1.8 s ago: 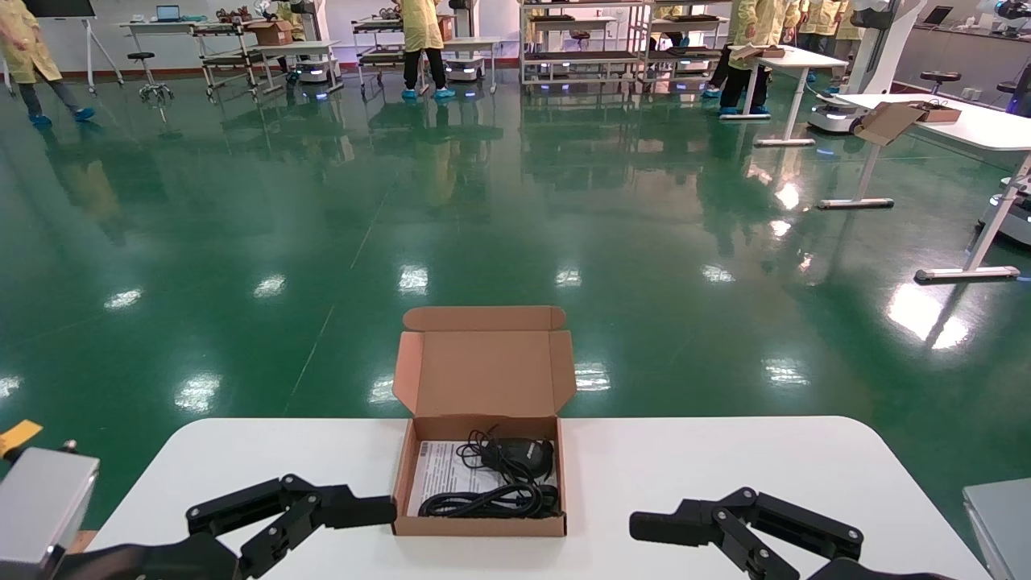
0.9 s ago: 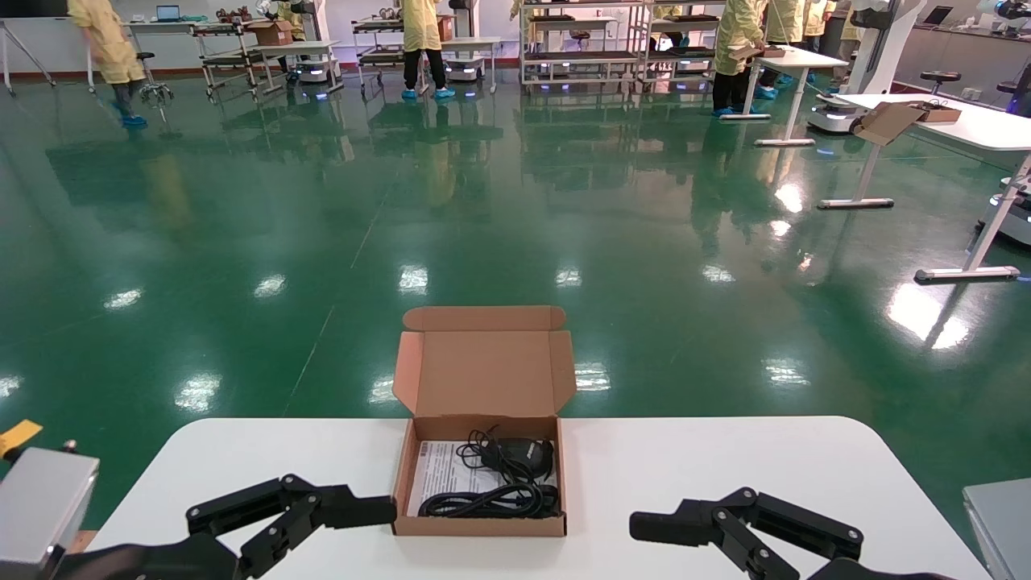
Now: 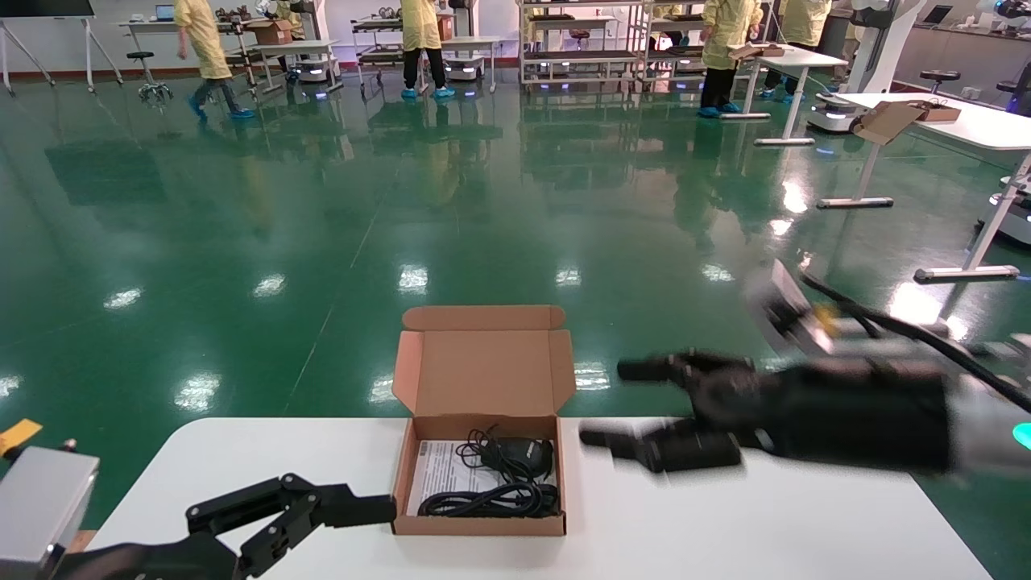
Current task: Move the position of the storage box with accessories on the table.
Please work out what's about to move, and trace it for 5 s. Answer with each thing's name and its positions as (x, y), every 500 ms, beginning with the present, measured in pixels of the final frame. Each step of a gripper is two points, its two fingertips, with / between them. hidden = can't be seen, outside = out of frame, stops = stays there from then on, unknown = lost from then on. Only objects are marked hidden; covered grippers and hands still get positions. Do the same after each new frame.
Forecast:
robot's right gripper: (589, 463)/(614, 405) (556, 388)/(594, 360) (599, 345)/(640, 338) (583, 350)/(628, 358) (567, 415)/(615, 420) (556, 453)/(606, 455) (553, 475)/(603, 476) (550, 486)/(601, 486) (554, 495)/(604, 496) (553, 491)/(602, 492) (553, 488)/(591, 488)

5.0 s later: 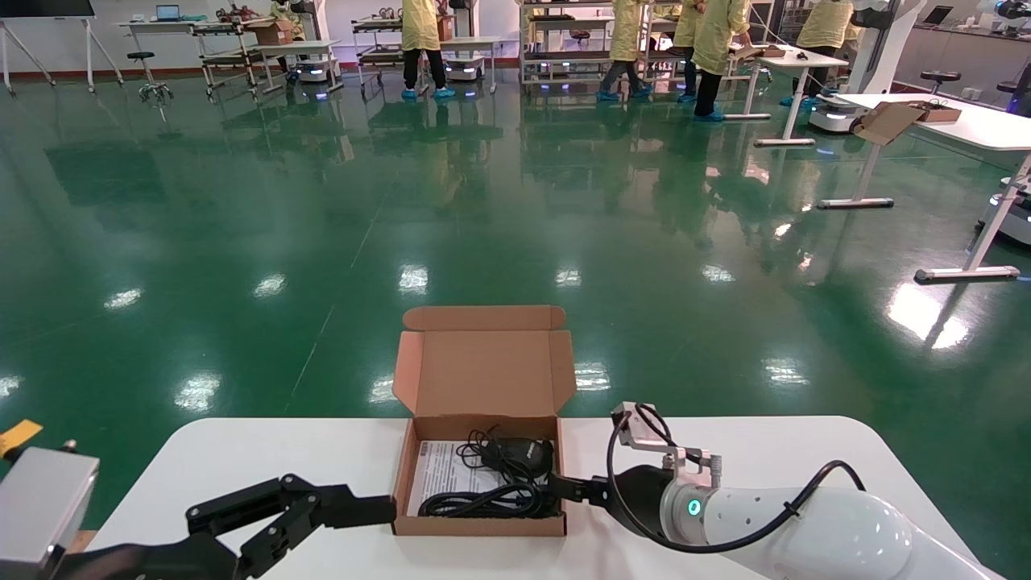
open cardboard box with accessories: (483, 424) (482, 425) (482, 428) (485, 395) (535, 322) (664, 306) (794, 349) (825, 407) (836, 420) (847, 433) (836, 445)
robot's right gripper: (553, 488)/(591, 488) (560, 490)/(578, 490) (573, 486)/(578, 486) (581, 441)/(584, 441) (631, 372)/(634, 371) (778, 352)/(781, 352) (922, 405)/(925, 405) (976, 467)/(980, 467) (1015, 499)/(1020, 499) (985, 505)/(989, 505) (968, 491)/(975, 492)

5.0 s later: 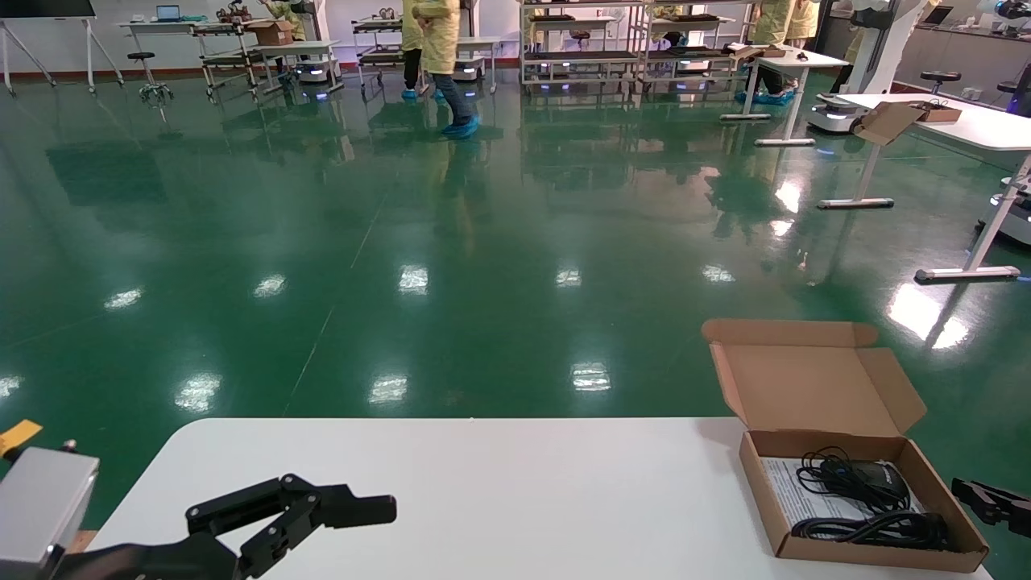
robot's right gripper: (968, 491)/(975, 492) (958, 463)/(983, 465) (909, 398)/(955, 404) (839, 321)/(871, 336) (817, 299)/(841, 316) (762, 339)/(783, 337) (713, 410)/(729, 376) (677, 535)/(686, 445) outside/(651, 562) outside unknown

